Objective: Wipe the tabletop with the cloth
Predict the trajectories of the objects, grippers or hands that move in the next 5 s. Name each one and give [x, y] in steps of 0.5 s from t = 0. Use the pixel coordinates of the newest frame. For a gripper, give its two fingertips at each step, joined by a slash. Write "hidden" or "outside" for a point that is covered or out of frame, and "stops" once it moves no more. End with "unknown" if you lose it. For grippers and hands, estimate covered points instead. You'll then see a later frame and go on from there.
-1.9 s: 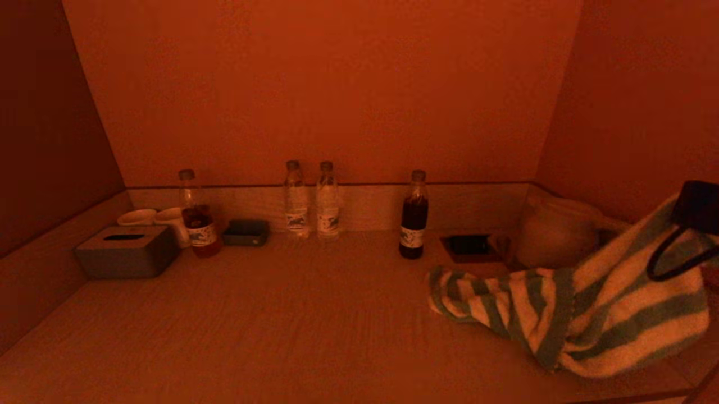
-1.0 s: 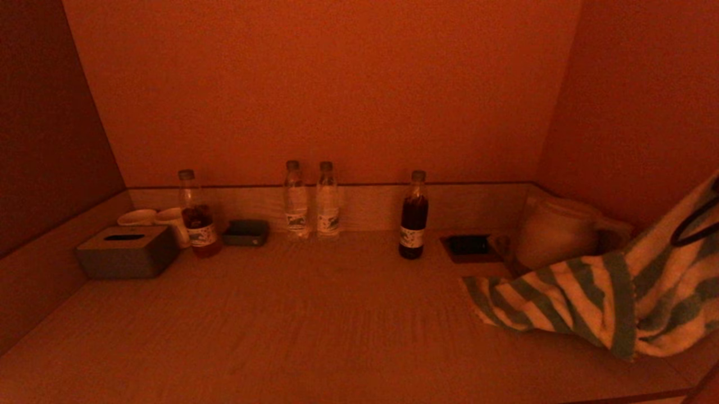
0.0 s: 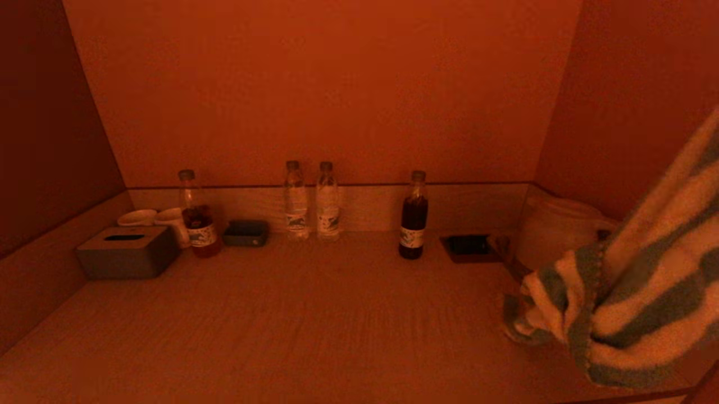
striped cloth: [645, 288] [651, 295] [645, 276] [636, 276] [607, 287] [594, 300] [588, 307] [583, 314] [580, 318] stops
robot's right gripper: outside outside outside [703, 108]/[704, 109] [638, 172]/[638, 172] [611, 202]/[612, 202] [598, 229]/[599, 229] [600, 254]/[601, 254] [601, 274]/[602, 274] [595, 285]/[596, 285] [593, 293]/[594, 294]

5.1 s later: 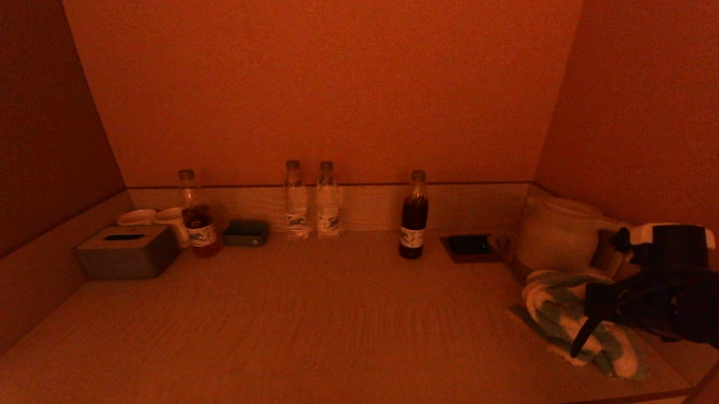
striped cloth: [580, 321] [579, 317] [582, 308] [584, 303] [577, 318] [571, 332] stops
robot's right gripper: [592, 296]/[593, 296] [576, 290]/[613, 297] [586, 249]/[649, 258] [592, 243]/[669, 250] [564, 273]/[635, 286] [548, 304]/[615, 319] [546, 321]/[614, 336] [545, 323]/[612, 338] [558, 312]/[630, 328] [584, 310]/[663, 320] [581, 295]/[657, 303]

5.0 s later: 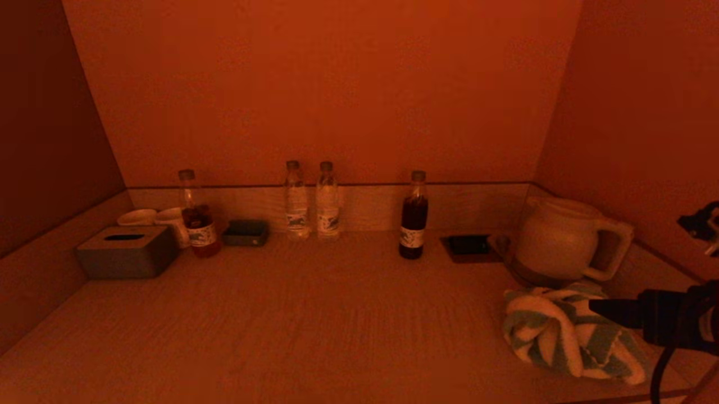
robot's right gripper: [581, 295]/[657, 303] [568, 301]/[632, 305] [642, 323]/[651, 322] [713, 346]/[714, 346] outside outside outside outside outside outside outside

